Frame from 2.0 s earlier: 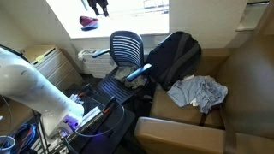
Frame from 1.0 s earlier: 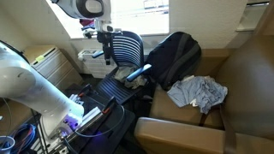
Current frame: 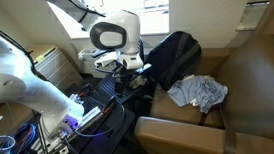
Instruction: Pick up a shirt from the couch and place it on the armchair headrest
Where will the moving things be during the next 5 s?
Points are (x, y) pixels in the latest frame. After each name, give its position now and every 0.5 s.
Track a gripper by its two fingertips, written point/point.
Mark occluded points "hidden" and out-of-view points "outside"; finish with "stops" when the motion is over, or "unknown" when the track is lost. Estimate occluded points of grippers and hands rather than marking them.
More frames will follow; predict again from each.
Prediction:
gripper: (121, 97)/(128, 88) (124, 90)/(134, 82) (136, 83)/(151, 74) (142, 79)/(158, 71) (162, 73)/(177, 68) (166, 85)/(180, 84) (168, 83)/(182, 84) (169, 87)/(181, 91) (170, 90)/(182, 93) (172, 99)/(184, 100) (173, 92)/(185, 95)

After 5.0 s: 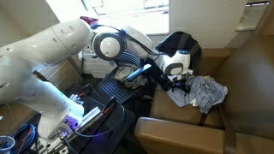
gripper: (173, 92)/(185, 95) (176, 91)/(187, 94) (180, 93)/(192, 93) (179, 95)/(192, 96) (176, 95)/(188, 97) (179, 94)/(190, 93) (178, 94)/(188, 93) (181, 94)/(186, 94) (183, 95)/(183, 95) (195, 86)/(195, 86) (214, 65)/(214, 65)

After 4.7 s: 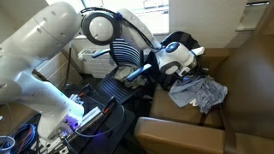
light blue shirt: (199, 92) (201, 85) (204, 79) (209, 64) (195, 33) (176, 16) (162, 17) (118, 14) (130, 19) (135, 30) (132, 35)
gripper: (204, 77)/(204, 77) (230, 44)/(230, 44) (210, 33)/(210, 33) (223, 4)/(224, 4) outside outside outside outside outside outside outside

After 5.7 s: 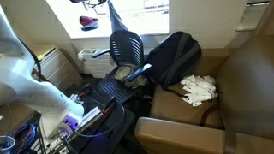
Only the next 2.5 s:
light blue shirt: (126, 41) (125, 44) stops
gripper: (109, 0)/outside (108, 17)/(108, 17) (104, 19)/(104, 19) (102, 22)/(102, 22) (101, 42)/(103, 42) (100, 43)/(104, 42)

